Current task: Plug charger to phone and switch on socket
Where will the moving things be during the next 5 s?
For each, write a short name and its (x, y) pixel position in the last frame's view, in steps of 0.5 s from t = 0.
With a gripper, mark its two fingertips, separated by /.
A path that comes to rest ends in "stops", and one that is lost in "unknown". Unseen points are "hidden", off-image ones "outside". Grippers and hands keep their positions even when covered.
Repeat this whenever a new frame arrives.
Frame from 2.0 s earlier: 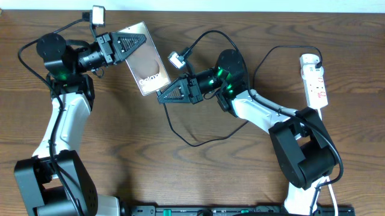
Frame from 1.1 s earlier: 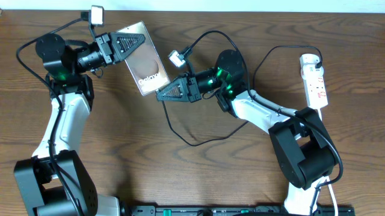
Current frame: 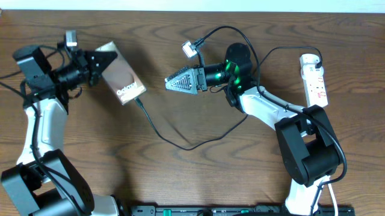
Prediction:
Galaxy smartphone: (120, 73) (125, 109) (128, 125) (130, 129) (132, 133) (136, 137) stops
black charger cable: (240, 122) (245, 130) (249, 134) (250, 136) (253, 137) (258, 140) stops
robot's left gripper: (116, 56)/(116, 56) (118, 96)/(118, 95) (120, 114)/(121, 113) (123, 119)/(124, 118) (124, 123)/(125, 121) (122, 136)/(128, 128) (114, 143)/(124, 132) (111, 134)/(121, 123) (109, 101)/(126, 92) stops
robot's right gripper: (167, 86)/(167, 83) (169, 87)/(170, 84) (170, 90)/(171, 86) (170, 90)/(171, 86) (170, 90)/(171, 86) (170, 90)/(171, 86) (170, 90)/(171, 86) (171, 90)/(172, 85) (176, 88)/(181, 89) (203, 88)/(223, 91) (285, 50)/(319, 58)

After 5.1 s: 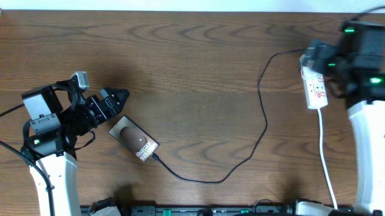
robot's right gripper: (307, 50)/(341, 62) (324, 72)/(343, 83) (320, 71)/(339, 77) (309, 64)/(329, 69) (305, 70)/(324, 78) (303, 72)/(322, 79) (302, 70)/(320, 79) (302, 70)/(320, 78) (301, 69)/(318, 77) (301, 70)/(318, 78) (299, 71)/(318, 83)

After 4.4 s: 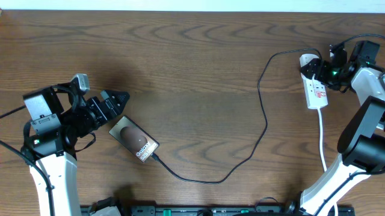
robot's left gripper: (111, 105)/(129, 94) (112, 105)/(129, 95) (111, 105)/(129, 95) (111, 105)/(129, 95) (111, 106)/(129, 95) (120, 106)/(145, 101) (93, 112)/(126, 109) (82, 119)/(113, 113) (91, 127)/(119, 120) stops
robot's right gripper: (301, 70)/(318, 78) (300, 71)/(317, 81) (326, 60)/(348, 80) (337, 53)/(359, 75) stops

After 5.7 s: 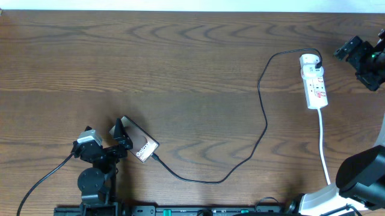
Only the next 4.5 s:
robot's right gripper: (337, 53)/(359, 75) (340, 53)/(365, 75) (288, 14)/(322, 21) (269, 83)/(302, 83) (270, 115)/(301, 114) (276, 122)/(307, 123) stops

